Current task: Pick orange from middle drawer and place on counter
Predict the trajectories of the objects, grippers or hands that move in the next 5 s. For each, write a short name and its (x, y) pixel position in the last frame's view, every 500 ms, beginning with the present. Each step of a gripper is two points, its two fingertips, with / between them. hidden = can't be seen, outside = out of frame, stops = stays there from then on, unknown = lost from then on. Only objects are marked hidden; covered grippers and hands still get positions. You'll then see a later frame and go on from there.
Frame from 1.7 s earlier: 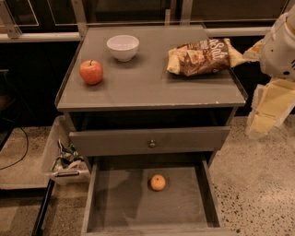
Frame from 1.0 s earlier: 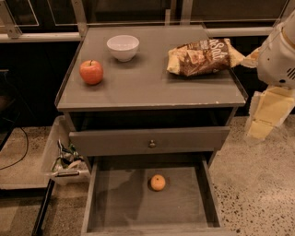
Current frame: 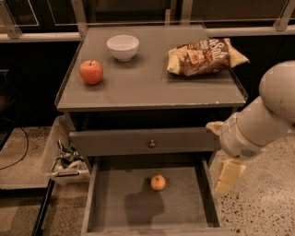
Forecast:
robot gripper: (206, 126)/(219, 194) (203, 134)/(213, 200) (199, 143)/(208, 206) (199, 144)/(207, 206) (198, 153)/(200, 210) (194, 162)/(192, 215) (190, 165)/(187, 215) (189, 164)/(183, 212) (184, 162)/(174, 206) (177, 162)/(168, 203) (171, 164)/(163, 202)

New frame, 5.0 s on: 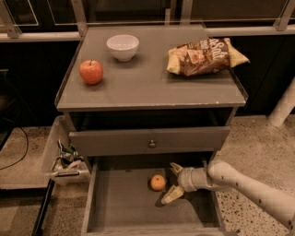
orange: (158, 183) (158, 183) (158, 182) (158, 182) (158, 182) (158, 181) (161, 180) (166, 179) (175, 173) (183, 164) (192, 155)
robot gripper: (171, 164)/(163, 202) (166, 164)/(159, 203) (162, 167)/(157, 199) (159, 172)/(155, 192) (158, 174)/(155, 190) (159, 173)/(155, 189) (162, 171)/(158, 189) (167, 169)/(163, 188) (175, 162)/(171, 183) (183, 152)/(180, 175) (191, 142)/(188, 168)

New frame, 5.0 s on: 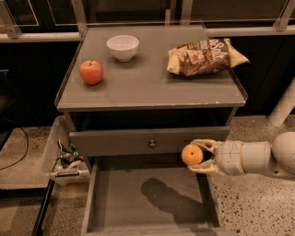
orange: (192, 155) (191, 140) (184, 115) (170, 84) (161, 74) (156, 74) (150, 71) (142, 69) (139, 70) (141, 73) (143, 76)
robot gripper: (191, 142)/(188, 168) (189, 127)/(187, 154) (181, 99)/(181, 129) (167, 70)/(169, 99) (159, 61)/(161, 88) (154, 60)/(155, 87) (149, 57)/(148, 84) (141, 56)/(141, 82) (137, 58)/(137, 82) (140, 62)/(140, 84) (142, 65)/(142, 86)

